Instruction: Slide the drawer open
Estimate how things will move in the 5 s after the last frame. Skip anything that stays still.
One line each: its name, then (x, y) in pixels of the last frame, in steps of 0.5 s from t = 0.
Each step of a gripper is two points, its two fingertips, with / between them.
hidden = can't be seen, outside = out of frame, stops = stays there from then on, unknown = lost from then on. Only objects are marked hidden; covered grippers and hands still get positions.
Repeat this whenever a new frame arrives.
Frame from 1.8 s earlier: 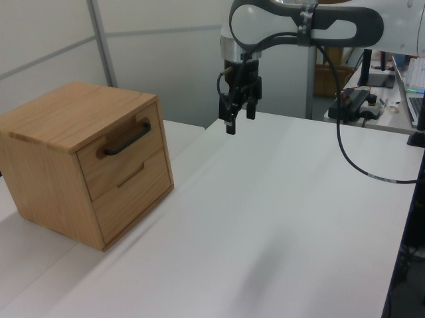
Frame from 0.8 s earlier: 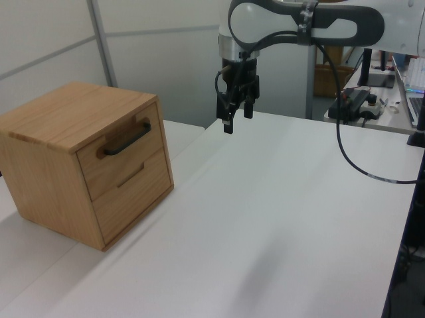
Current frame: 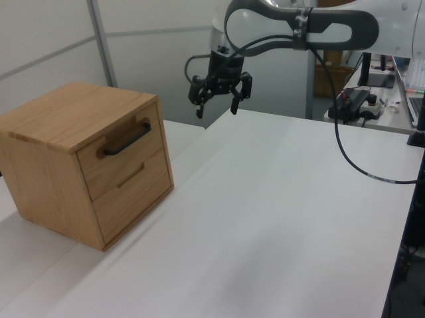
wooden drawer with black handle: (117, 150) (117, 150) (117, 150) (117, 150) (117, 150) (117, 150) (120, 152) (130, 156) (139, 160) (147, 163) (153, 166)
gripper: (232, 113)/(201, 117) (215, 132)/(181, 125) (181, 136)/(151, 122) (161, 144)/(136, 130) (155, 143)/(134, 132) (148, 144)/(136, 138) (147, 144)/(143, 142) (162, 149)/(159, 147) (180, 154)/(176, 152) (197, 158)/(193, 156) (212, 162)/(208, 161)

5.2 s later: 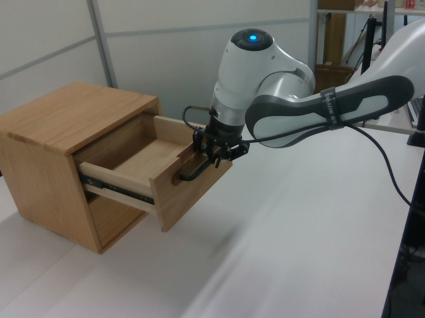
gripper: (216, 164)/(211, 163) (226, 170)/(206, 167) (242, 161)/(207, 163) (261, 144)/(238, 163) (262, 139)/(251, 162) (268, 134)/(256, 157) (269, 134)/(257, 157) (270, 130)/(258, 153) stops

